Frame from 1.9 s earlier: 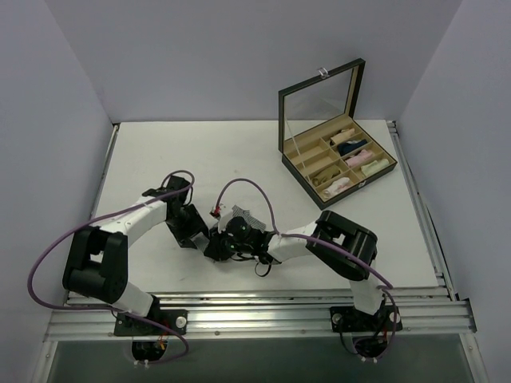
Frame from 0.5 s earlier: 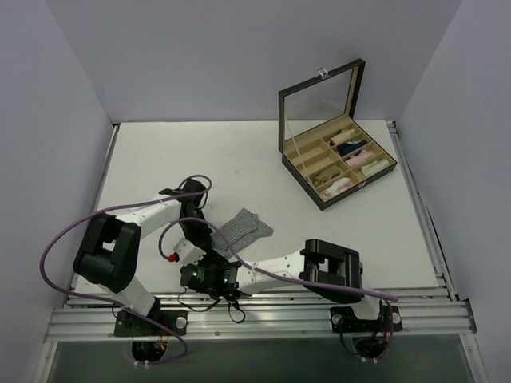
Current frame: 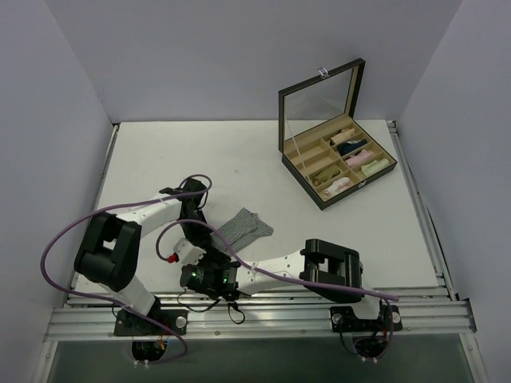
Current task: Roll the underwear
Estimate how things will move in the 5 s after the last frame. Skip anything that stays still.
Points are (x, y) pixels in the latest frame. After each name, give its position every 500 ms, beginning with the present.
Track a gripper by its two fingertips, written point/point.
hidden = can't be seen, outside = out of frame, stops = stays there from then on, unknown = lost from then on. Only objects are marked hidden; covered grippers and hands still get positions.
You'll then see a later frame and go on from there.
left gripper: (211, 249)/(208, 251) (211, 248)/(208, 250) (209, 243)/(202, 249) (205, 240)/(193, 247) (210, 241)/(198, 248) (214, 244)/(205, 248) (218, 245)/(213, 247) (217, 242)/(214, 244) (218, 241)/(215, 242) (219, 240)/(216, 242) (217, 245)/(212, 250)
right gripper: (220, 257)/(217, 254) (222, 258)/(218, 254) (216, 257)/(216, 253) (211, 255)/(214, 252) (210, 254)/(213, 251) (211, 254)/(215, 251) (222, 256)/(221, 251) (229, 254)/(226, 248) (231, 253)/(227, 248) (231, 253)/(228, 248) (224, 255)/(224, 250)

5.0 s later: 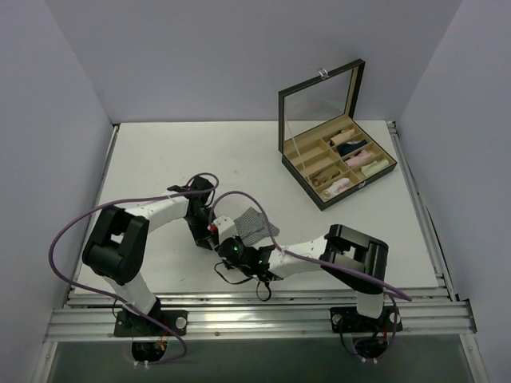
grey striped underwear: (247, 231) (243, 232) (240, 232) (240, 232) (240, 232) (241, 231) (241, 231) (233, 231) (229, 231) stops
left gripper: (217, 245)/(212, 250) (217, 241)/(205, 247) (216, 237)/(199, 245) (220, 238)/(208, 243) (221, 238)/(214, 241) (217, 236)/(212, 238) (215, 235)/(211, 237) (218, 235)/(206, 244) (217, 234)/(202, 243) (216, 235)/(203, 243) (214, 238)/(206, 242)
right gripper: (224, 255)/(224, 250) (220, 253)/(221, 249) (215, 251)/(218, 248) (214, 251)/(217, 247) (232, 255)/(230, 245) (225, 257)/(222, 247) (225, 254)/(223, 248) (221, 253)/(221, 249) (214, 252)/(217, 248) (214, 254)/(215, 250) (221, 262)/(217, 255)

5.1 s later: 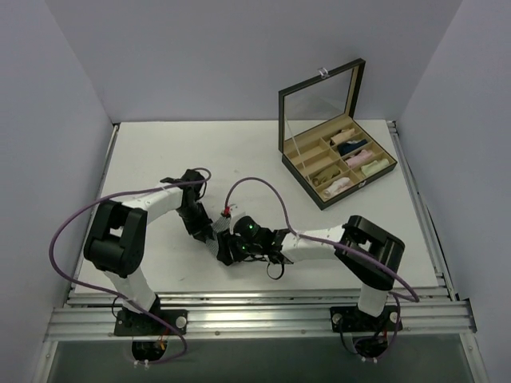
grey striped underwear: (230, 234) (230, 234) (230, 234) (229, 234) (230, 233) (231, 233) (239, 233) (240, 236) (238, 241) (236, 244) (231, 252)
left gripper: (213, 239)/(207, 242) (212, 239)/(206, 242) (211, 239)/(206, 242) (218, 236)/(209, 244) (218, 227)/(203, 235) (223, 230)/(209, 239) (228, 234)/(219, 239) (228, 236)/(222, 240) (226, 238)/(221, 241) (225, 239)/(221, 242) (223, 248)/(211, 255)
right gripper: (222, 263)/(217, 256) (222, 261)/(217, 254) (223, 259)/(216, 252) (219, 253)/(218, 248) (219, 248)/(221, 245) (222, 247)/(224, 243) (230, 248)/(231, 244) (232, 250)/(231, 246) (233, 252)/(230, 248) (232, 255)/(228, 251) (226, 265)/(225, 260)

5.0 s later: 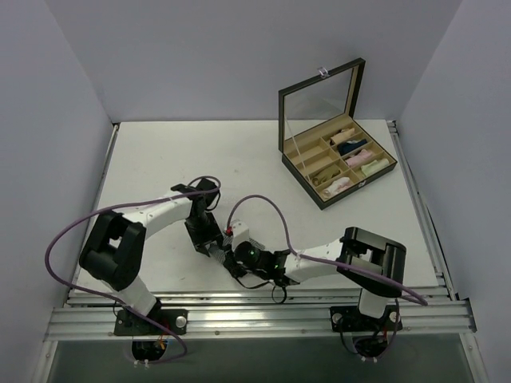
grey striped underwear: (231, 252) (229, 243) (228, 243) (231, 243) (233, 243) (233, 243) (232, 242) (230, 242) (227, 240) stops
left gripper: (223, 248)/(210, 256) (208, 235)/(192, 245) (219, 237)/(204, 247) (224, 243)/(215, 250) (225, 244)/(219, 249) (223, 243)/(217, 246) (221, 242)/(216, 246) (222, 245)/(216, 250) (213, 239)/(199, 249) (218, 236)/(201, 247) (222, 237)/(213, 244)
right gripper: (226, 266)/(225, 261) (222, 259)/(224, 255) (220, 258)/(223, 255) (220, 258)/(222, 255) (227, 260)/(226, 254) (228, 267)/(216, 253) (223, 267)/(211, 253) (225, 257)/(222, 251) (221, 253)/(222, 249) stops

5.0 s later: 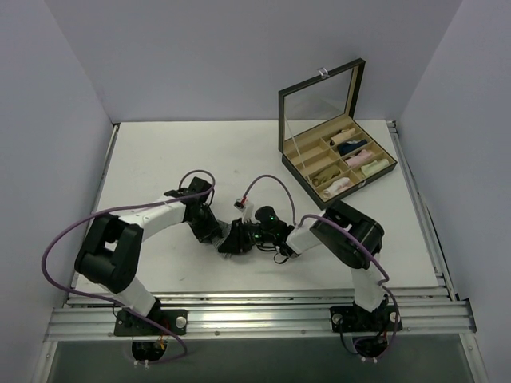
left gripper: (222, 237)/(214, 243) (224, 239)/(217, 243) (219, 235)/(214, 238) (223, 234)/(216, 238) (218, 235)/(206, 242) (213, 238)/(198, 246) (216, 238)/(201, 247) (219, 235)/(203, 244) (221, 238)/(207, 246) (222, 238)/(210, 245) (224, 238)/(213, 245)
right gripper: (218, 251)/(220, 247) (235, 256)/(231, 248) (224, 270)/(209, 248) (228, 257)/(223, 249) (224, 255)/(224, 252) (218, 255)/(221, 252) (216, 255)/(218, 252) (212, 255)/(215, 251) (214, 255)/(216, 251) (224, 256)/(221, 252) (235, 250)/(223, 247)

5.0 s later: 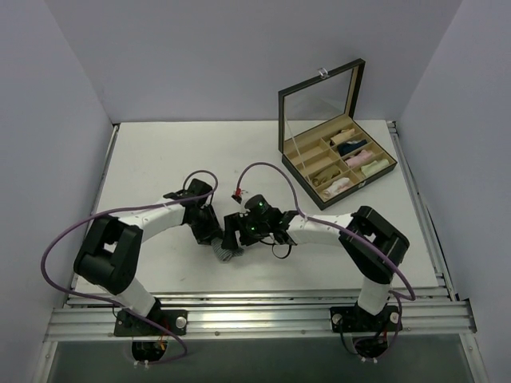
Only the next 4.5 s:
grey striped underwear: (224, 246) (225, 245) (224, 245) (224, 244) (247, 214) (289, 165) (301, 161) (312, 159) (313, 164) (311, 165)
left gripper: (224, 238)/(213, 245) (223, 238)/(213, 243) (224, 237)/(213, 243) (201, 216)/(186, 227) (199, 220)/(185, 232) (199, 223)/(185, 235) (199, 226)/(184, 238) stops
right gripper: (236, 250)/(223, 247) (229, 250)/(217, 247) (228, 250)/(220, 247) (228, 251)/(223, 248) (250, 222)/(245, 218) (290, 174)/(285, 168) (302, 167)/(298, 161) (313, 162)/(309, 156) (314, 167)/(310, 161) (312, 168)/(308, 162)

